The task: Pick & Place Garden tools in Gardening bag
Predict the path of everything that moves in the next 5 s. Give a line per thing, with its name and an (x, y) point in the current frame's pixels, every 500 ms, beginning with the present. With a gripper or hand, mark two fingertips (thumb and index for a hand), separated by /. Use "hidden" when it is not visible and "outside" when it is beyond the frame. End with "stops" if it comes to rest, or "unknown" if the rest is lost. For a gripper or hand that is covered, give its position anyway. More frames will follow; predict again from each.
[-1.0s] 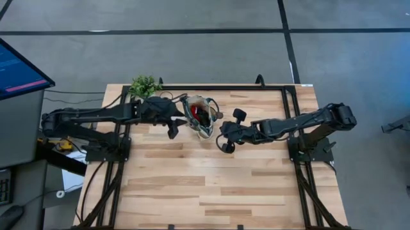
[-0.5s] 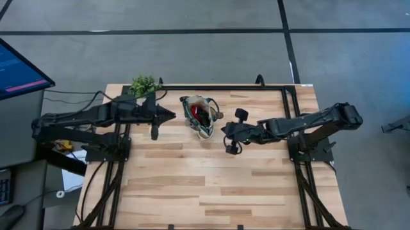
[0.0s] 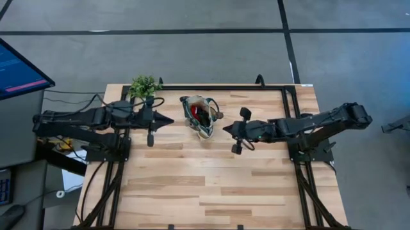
robot's left gripper: (174, 121)/(174, 121) (165, 130)/(165, 130) (141, 121)/(141, 121) (140, 118)/(140, 118) (140, 118)/(140, 118) (140, 119)/(140, 119) (140, 119)/(140, 119) (155, 132)/(155, 132) (161, 138)/(161, 138) (163, 141)/(163, 141) (163, 141)/(163, 141)
robot's right gripper: (223, 128)/(223, 128) (235, 129)/(235, 129) (253, 120)/(253, 120) (265, 118)/(265, 118) (276, 115)/(276, 115) (287, 117)/(287, 117) (287, 119)/(287, 119) (266, 134)/(266, 134) (259, 140)/(259, 140) (259, 144)/(259, 144) (259, 144)/(259, 144)

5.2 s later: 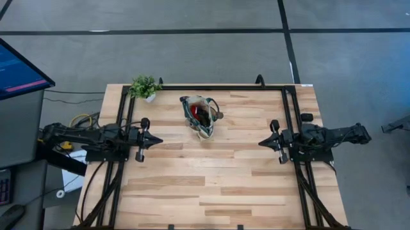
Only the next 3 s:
human hand: outside outside (0, 213)/(5, 207) (0, 216)/(13, 206) (0, 218)/(12, 207) (0, 215)/(10, 204) (0, 217)/(9, 207)

